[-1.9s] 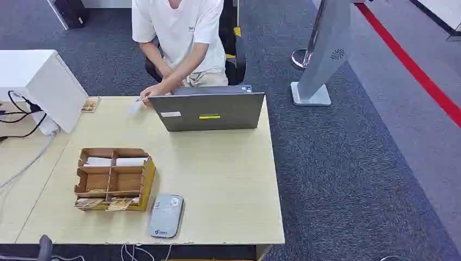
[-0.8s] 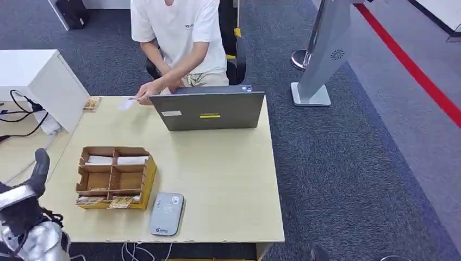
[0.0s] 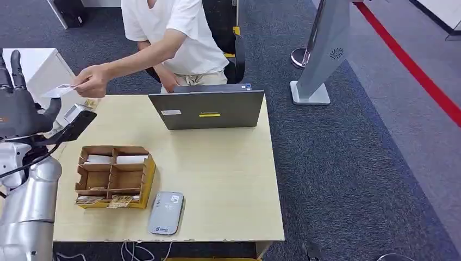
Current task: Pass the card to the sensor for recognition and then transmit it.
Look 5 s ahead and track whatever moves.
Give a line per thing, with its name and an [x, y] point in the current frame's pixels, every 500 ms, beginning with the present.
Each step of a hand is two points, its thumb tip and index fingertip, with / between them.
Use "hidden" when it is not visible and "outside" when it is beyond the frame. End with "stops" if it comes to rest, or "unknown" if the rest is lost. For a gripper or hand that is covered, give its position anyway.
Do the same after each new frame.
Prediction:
white ID card: [58, 91] [63, 95] [69, 99] [72, 98] [74, 96] [93, 119] [114, 144] [133, 169] [145, 190] [147, 202] [151, 211]
left robot hand: [56, 100]/[16, 52] [64, 101]/[38, 67] [72, 103]/[60, 81] [74, 100]/[71, 91] [76, 99]/[72, 93] [96, 122]/[93, 116] [116, 147]/[113, 141] [134, 171]/[131, 165] [147, 191]/[145, 184] [152, 202]/[149, 195] [154, 212]/[152, 204]
human hand on the left: [73, 84]/[75, 88] [77, 88]/[79, 92] [81, 92]/[83, 96] [79, 83]/[84, 89] [135, 71]/[139, 78] [150, 61]/[153, 69] [151, 54]/[153, 62] [151, 48]/[152, 56] [153, 39]/[152, 45] [158, 30]/[156, 33] [164, 28]/[161, 31]
human hand on the right: [178, 84]/[175, 91] [178, 84]/[175, 91] [178, 84]/[175, 91] [178, 84]/[174, 91] [177, 84]/[173, 90] [179, 79]/[176, 85] [185, 73]/[182, 79] [192, 67]/[188, 73] [201, 45]/[200, 51] [211, 20]/[214, 25] [217, 21]/[219, 26]

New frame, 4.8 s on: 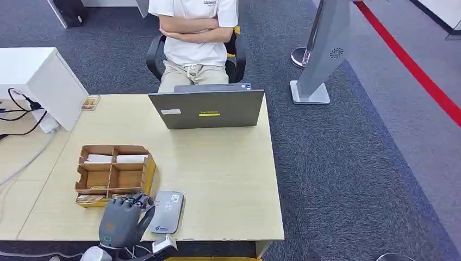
white ID card: [149, 208] [154, 217] [159, 227] [158, 229] [142, 210] [108, 164] [71, 113] [54, 79] [80, 81] [138, 109] [139, 109]
left robot hand: [153, 208]/[151, 200] [157, 217]/[155, 210] [161, 227]/[159, 219] [161, 229]/[160, 221] [142, 212]/[141, 205] [108, 168]/[106, 160] [71, 117]/[68, 109] [47, 83]/[43, 69] [46, 78]/[40, 50] [61, 97]/[50, 46] [84, 131]/[80, 84]
human hand on the left: [163, 29]/[161, 32] [167, 26]/[161, 30] [171, 24]/[162, 28] [170, 24]/[162, 28] [167, 37]/[161, 39] [128, 53]/[126, 56] [82, 69]/[82, 74] [60, 76]/[62, 81] [86, 75]/[87, 81] [145, 91]/[145, 97] [157, 56]/[156, 62]
human hand on the right: [215, 20]/[218, 25] [218, 23]/[221, 28] [221, 25]/[224, 30] [223, 27]/[225, 31] [220, 28]/[223, 33] [211, 29]/[212, 34] [201, 29]/[200, 36] [194, 30]/[192, 37] [192, 31]/[191, 37] [192, 28]/[193, 33] [201, 19]/[203, 24]

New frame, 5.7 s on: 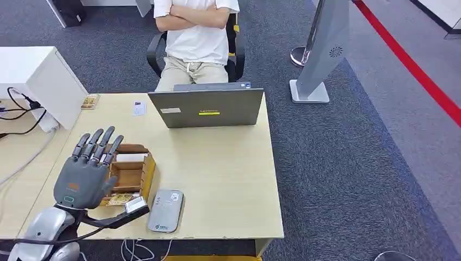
left robot hand: [115, 179]/[121, 137] [138, 188]/[148, 148] [144, 198]/[156, 157] [153, 226]/[165, 184] [152, 234]/[163, 190] [128, 231]/[130, 188] [120, 226]/[116, 183] [112, 223]/[105, 180] [108, 220]/[102, 178] [112, 218]/[108, 177] [115, 216]/[112, 175]
human hand on the left: [173, 6]/[171, 12] [173, 7]/[170, 12] [172, 4]/[169, 10] [169, 5]/[166, 10] [167, 14]/[164, 18] [171, 1]/[164, 2] [174, 0]/[168, 1] [174, 0]/[167, 0] [174, 0]/[163, 1] [172, 4]/[159, 6] [169, 13]/[160, 17]
human hand on the right: [214, 6]/[216, 10] [215, 4]/[217, 10] [214, 3]/[216, 8] [212, 4]/[215, 9] [212, 19]/[215, 24] [212, 25]/[214, 30] [210, 23]/[212, 28] stops

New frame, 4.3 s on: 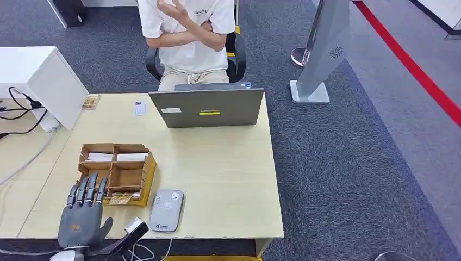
yellow patterned card: [120, 200] [120, 200] [120, 200] [120, 200] [121, 200] [121, 200] [115, 198] [102, 191] [85, 174] [68, 130] [60, 89]
left robot hand: [110, 219]/[106, 178] [114, 217]/[110, 176] [117, 215]/[114, 173] [119, 211]/[114, 184] [118, 206]/[115, 193] [116, 204]/[115, 195] [111, 202]/[110, 193] [97, 198]/[97, 187] [74, 189]/[78, 175] [57, 148]/[59, 133] [55, 97]/[54, 84]
human hand on the left: [174, 0]/[158, 2] [170, 10]/[160, 13] [166, 19]/[161, 23] [169, 20]/[165, 25] [170, 22]/[167, 27] [168, 24]/[165, 28] [163, 26]/[160, 31] [151, 48]/[147, 53] [136, 87]/[129, 96] [122, 95]/[109, 114] [90, 86]/[80, 101]
human hand on the right: [209, 22]/[211, 27] [208, 23]/[210, 28] [208, 23]/[210, 29] [209, 21]/[212, 26] [210, 22]/[212, 27] [208, 25]/[210, 30] [203, 29]/[206, 34] [199, 38]/[202, 44] [203, 48]/[204, 55] [207, 52]/[204, 59] [206, 53]/[202, 60]

